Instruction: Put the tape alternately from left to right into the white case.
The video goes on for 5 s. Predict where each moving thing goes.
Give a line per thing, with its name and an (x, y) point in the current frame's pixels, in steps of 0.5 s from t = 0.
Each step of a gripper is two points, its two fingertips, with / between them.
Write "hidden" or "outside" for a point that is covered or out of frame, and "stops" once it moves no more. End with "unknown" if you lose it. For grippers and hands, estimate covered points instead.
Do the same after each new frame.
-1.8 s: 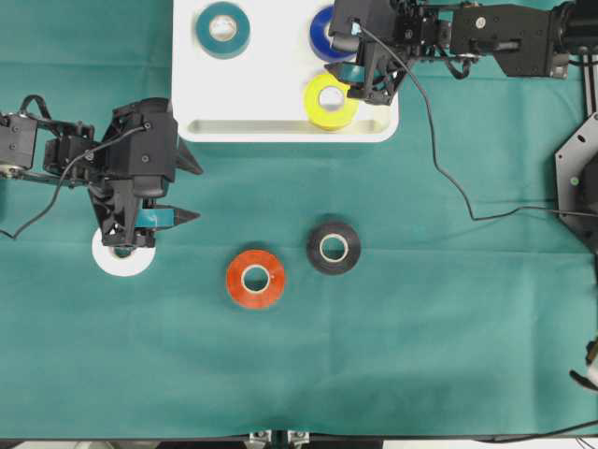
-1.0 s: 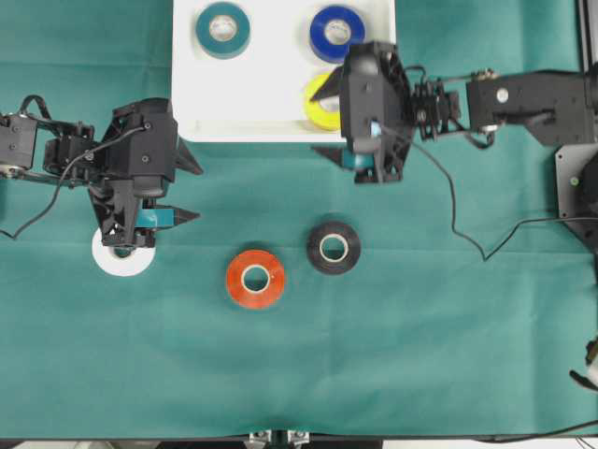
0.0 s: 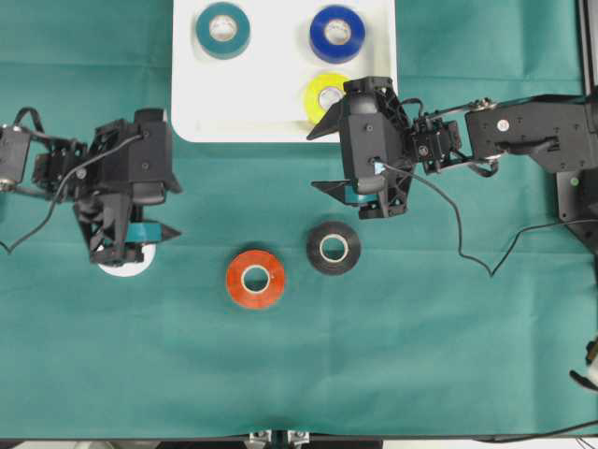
white tape roll: (124, 246) (124, 246) (124, 246) (124, 246) (124, 246) (126, 239) (127, 242) (137, 243) (141, 238) (171, 174) (197, 121)
robot's left gripper: (180, 180)/(178, 246) (137, 191)/(140, 255) (122, 190)/(125, 252) (122, 192)/(127, 253) (123, 194)/(129, 253) (123, 216)/(124, 228) (126, 220)/(126, 224) (142, 221)/(142, 225) (145, 215)/(145, 219) (173, 153)/(174, 157) (198, 101)/(199, 106)

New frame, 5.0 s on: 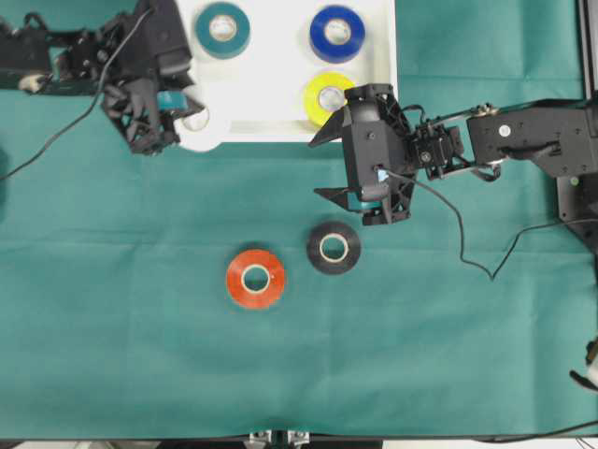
white tape roll: (198, 119) (216, 90) (224, 79) stops
robot's left gripper: (199, 99)/(200, 104) (219, 66)/(220, 71) (231, 66)/(232, 70) (227, 57)/(230, 72) (224, 24)/(236, 91) (226, 43)/(235, 110) (214, 108)/(214, 167) (204, 161)/(202, 219) (200, 186)/(199, 244) stops
robot's right gripper: (317, 194)/(314, 141) (318, 195)/(315, 142) (319, 196)/(316, 143) (318, 196)/(315, 143) (318, 196)/(315, 143) (318, 196)/(315, 143) (319, 197)/(315, 144) (319, 197)/(315, 144) (319, 198)/(315, 145) (319, 202)/(315, 149) (322, 219)/(316, 165)

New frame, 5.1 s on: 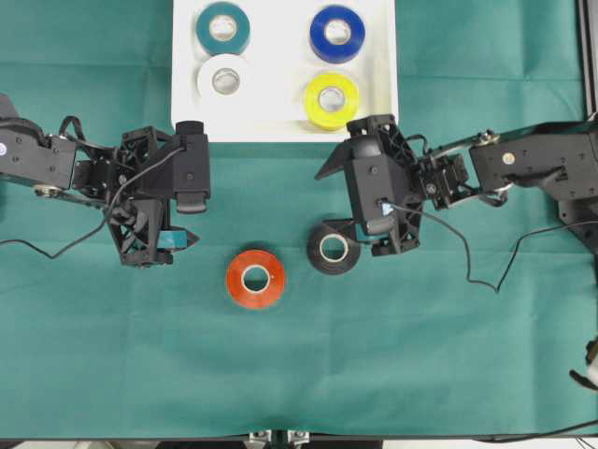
black tape roll: (334, 247) (334, 247) (334, 247) (334, 247) (331, 245) (324, 243) (314, 215) (302, 159) (290, 79) (281, 38) (282, 24)
robot's right gripper: (325, 225)/(319, 172) (336, 248)/(331, 196) (332, 252)/(328, 202) (326, 254)/(323, 205) (325, 236)/(324, 220) (322, 234)/(321, 218) (315, 216)/(314, 199) (298, 144)/(299, 127) (290, 66)/(294, 50) (283, 23)/(288, 8) (287, 7)/outside

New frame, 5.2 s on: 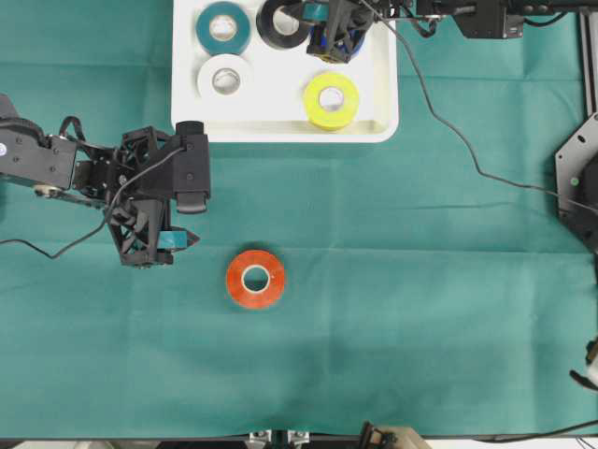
robot's left gripper: (197, 188)/(196, 245) (197, 188)/(196, 245) (197, 188)/(196, 245) (197, 188)/(196, 245) (197, 188)/(196, 245) (198, 188)/(197, 245) (198, 188)/(198, 245) (199, 191)/(207, 246) (219, 211)/(231, 265) (225, 224)/(245, 274) (240, 231)/(259, 281)
robot's right gripper: (287, 7)/outside (283, 29)/outside (283, 33)/outside (290, 71)/(301, 20) (303, 150)/(302, 95) (321, 198)/(315, 143) (328, 207)/(321, 154) (330, 208)/(322, 154) (332, 208)/(325, 155) (336, 210)/(329, 157) (339, 210)/(332, 158)

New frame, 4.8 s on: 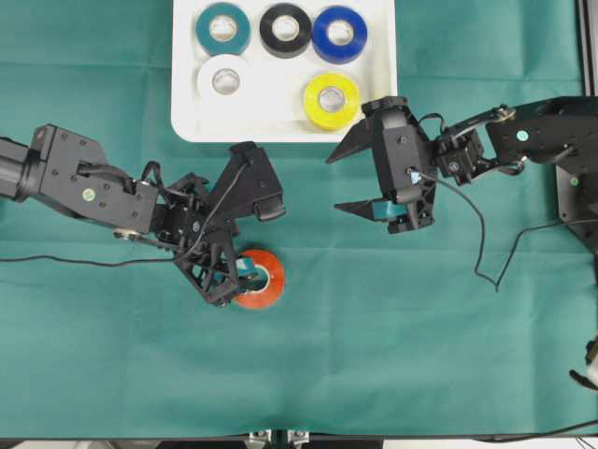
red tape roll: (255, 279) (255, 279) (255, 279) (255, 277) (253, 270) (248, 266) (248, 235) (248, 205) (264, 137) (274, 95) (280, 87)
robot's left gripper: (237, 229)/(256, 280) (240, 231)/(259, 281) (237, 231)/(256, 280) (241, 242)/(253, 270) (247, 253)/(249, 256) (243, 252)/(244, 256) (232, 247)/(234, 251) (243, 193)/(244, 197) (263, 116)/(264, 120) (274, 79)/(276, 83) (276, 68)/(278, 72)

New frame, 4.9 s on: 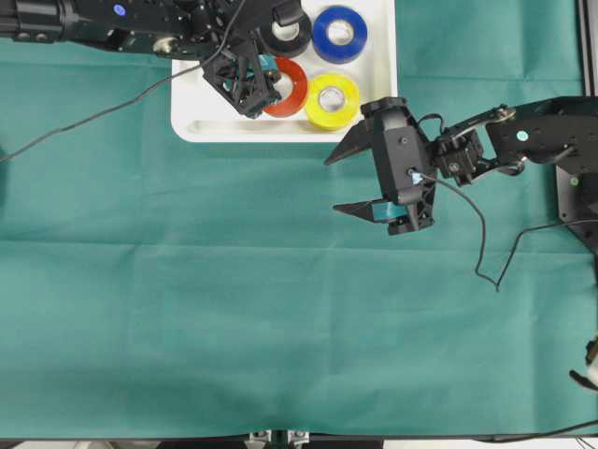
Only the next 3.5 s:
robot's left gripper: (277, 70)/(278, 74) (282, 70)/(285, 78) (264, 45)/(286, 106) (257, 84)/(272, 149) (232, 147)/(233, 216) (222, 178)/(217, 240) (215, 186)/(209, 247) (213, 184)/(206, 246)
robot's right gripper: (338, 212)/(331, 160) (338, 212)/(331, 160) (338, 212)/(331, 160) (338, 212)/(331, 160) (338, 212)/(331, 160) (347, 212)/(339, 159) (355, 211)/(347, 157) (355, 210)/(348, 157)

